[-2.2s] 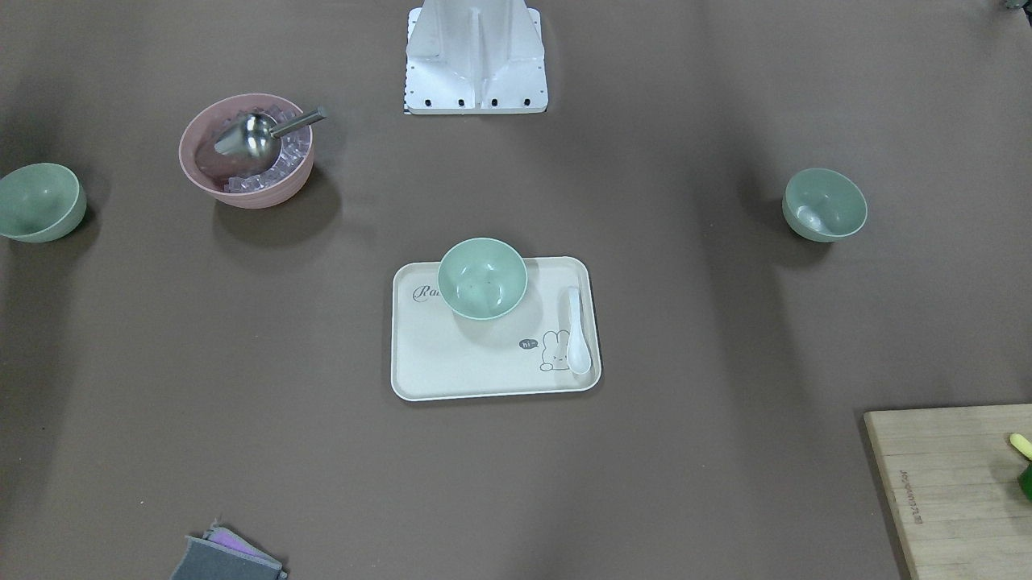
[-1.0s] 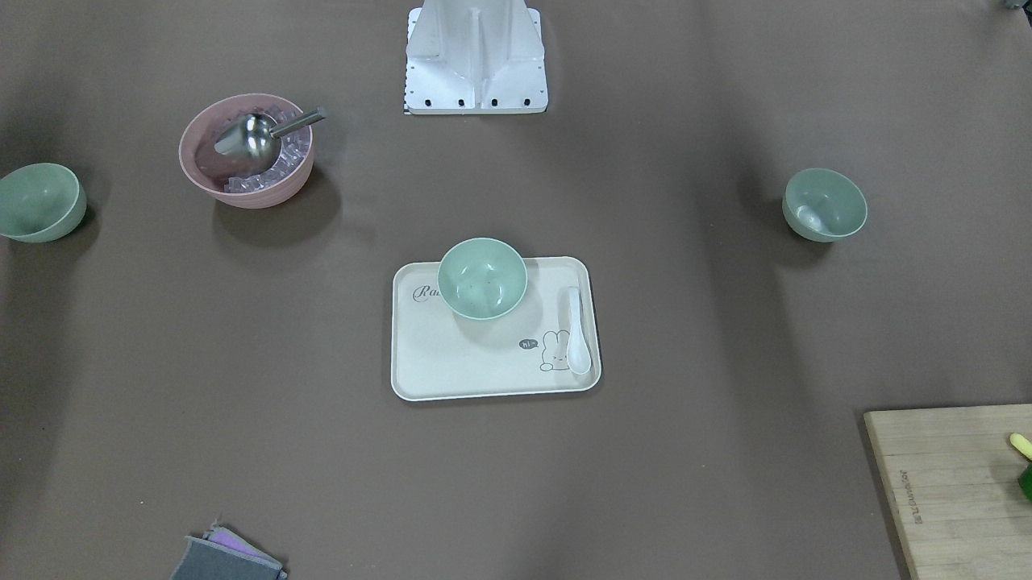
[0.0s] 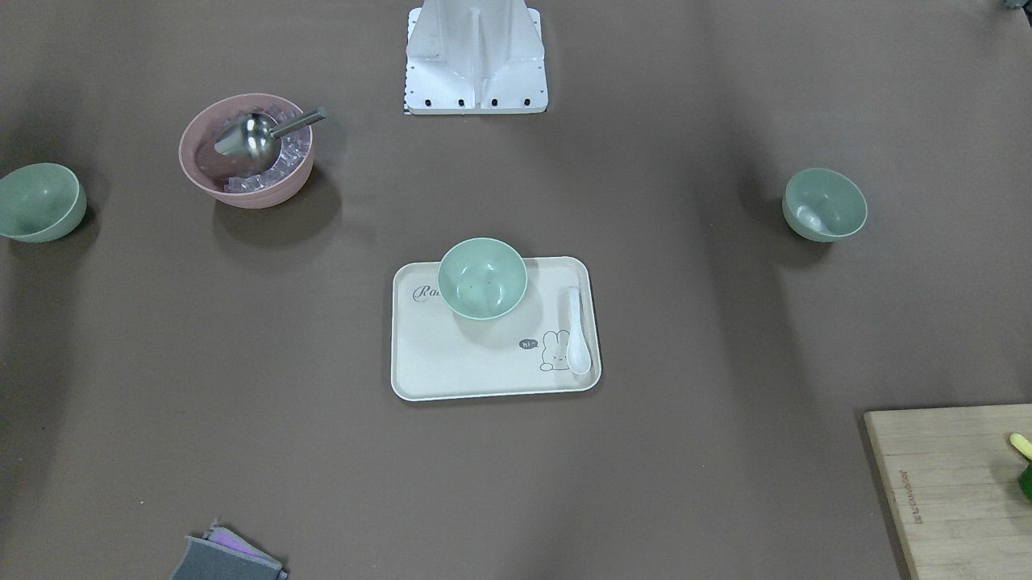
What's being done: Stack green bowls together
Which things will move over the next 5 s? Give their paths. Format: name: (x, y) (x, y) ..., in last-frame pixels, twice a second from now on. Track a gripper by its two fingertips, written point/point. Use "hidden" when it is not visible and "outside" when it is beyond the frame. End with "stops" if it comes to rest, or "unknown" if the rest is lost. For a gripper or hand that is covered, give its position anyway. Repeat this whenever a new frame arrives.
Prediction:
green bowl: (824, 205) (824, 205) (824, 205) (824, 205) (824, 205) (824, 205) (824, 205) (805, 212) (776, 222) (745, 236) (701, 249)
robot's left gripper: outside outside outside outside/(985, 267) (957, 249)/(910, 247) (892, 218)/(851, 211) (864, 211)/(846, 208) (854, 204)/(853, 204) (829, 194)/(828, 193) (780, 234)/(778, 234) (738, 242)/(737, 242)

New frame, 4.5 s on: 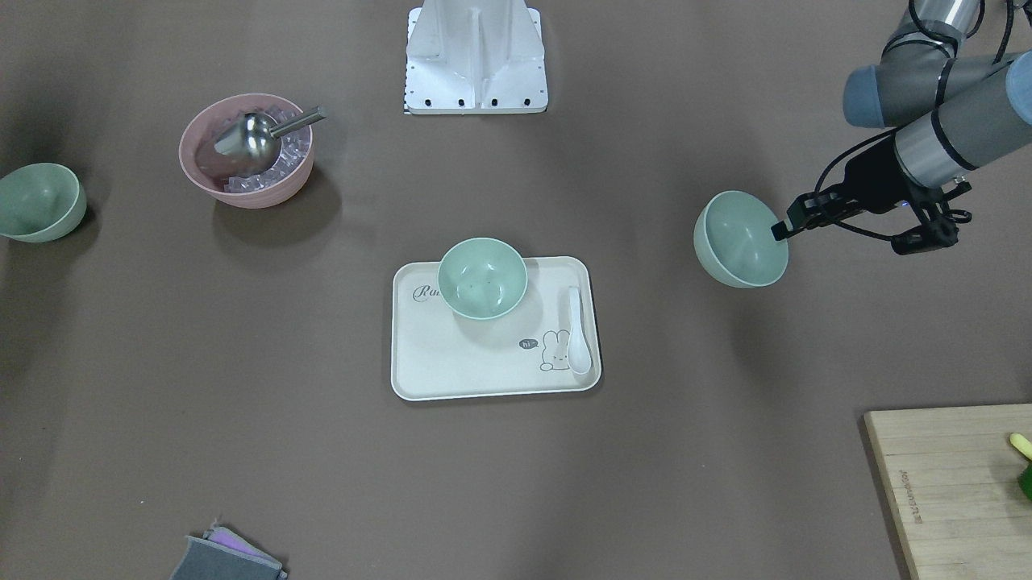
green bowl: (742, 238) (697, 250) (665, 258) (659, 257) (651, 256) (632, 253) (582, 252) (532, 252) (482, 252) (482, 271) (482, 274)
green bowl: (39, 203) (39, 203) (39, 203) (39, 203) (39, 203) (43, 205) (42, 215) (40, 224) (39, 234) (39, 234) (71, 258)
robot's left gripper: (776, 236)/(775, 236) (736, 243)/(734, 243) (698, 247)/(697, 248) (692, 246)/(691, 247) (692, 246)/(690, 246) (668, 243)/(667, 243) (579, 228)/(577, 228) (536, 249)/(534, 249) (522, 249)/(520, 249) (523, 261)/(520, 261) (555, 252)/(509, 249)
robot's right gripper: outside outside outside outside outside (5, 215)/(2, 216) (4, 229)/(3, 230) outside outside outside (8, 263)/(6, 264)

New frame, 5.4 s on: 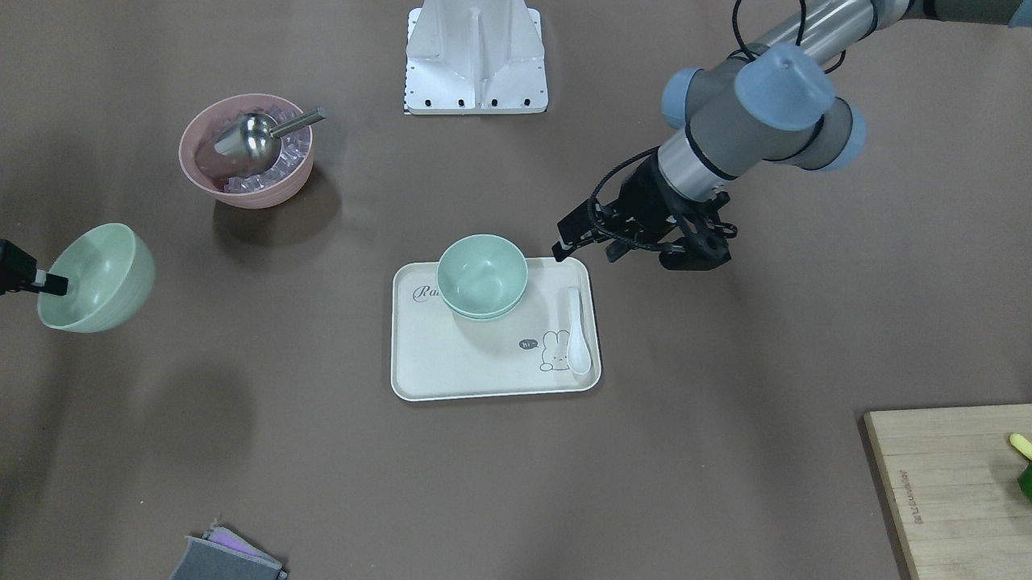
green bowl: (97, 277) (206, 265) (315, 254) (424, 242) (453, 246) (468, 256) (482, 266) stops
robot's left gripper: (605, 258)/(557, 257) (711, 270)/(665, 267) (770, 266)/(726, 261) (772, 267)/(728, 263) (771, 271)/(727, 268) (771, 273)/(727, 271) (771, 276)/(727, 274) (770, 276)/(726, 274) (773, 278)/(729, 277) (920, 311)/(872, 315) outside
robot's right gripper: (61, 288)/(59, 289) (228, 282)/(226, 282) (347, 268)/(345, 269) (388, 257)/(385, 258) (416, 260)/(414, 261) (430, 263)/(428, 264) (440, 269)/(437, 269) (452, 275)/(429, 283) (432, 276)/(377, 294) (270, 337)/(212, 345) (53, 362)/outside

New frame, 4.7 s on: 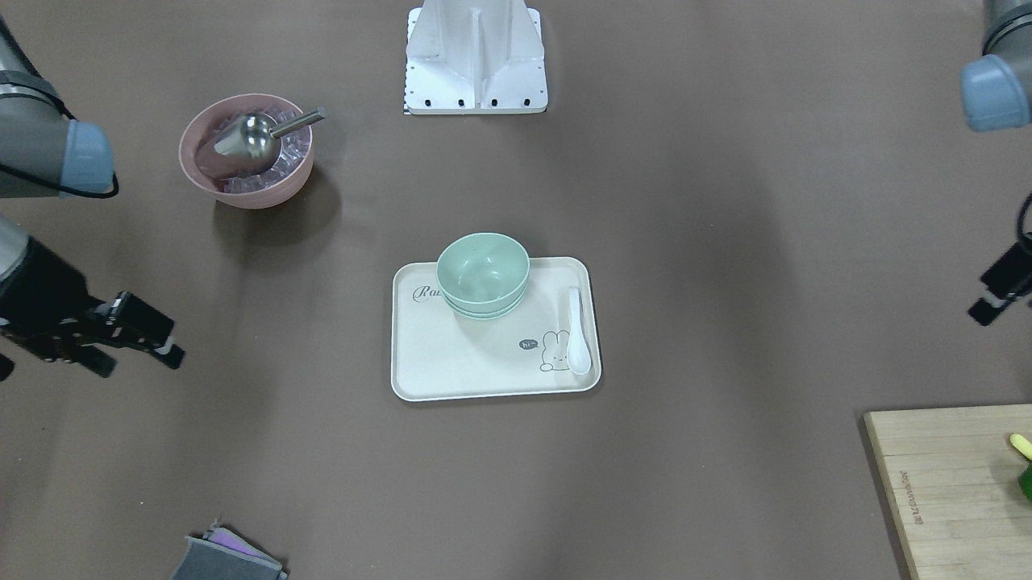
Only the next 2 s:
robot's left gripper: (1025, 314)/(970, 321) outside outside outside outside
robot's right gripper: (182, 361)/(119, 369) outside outside outside outside

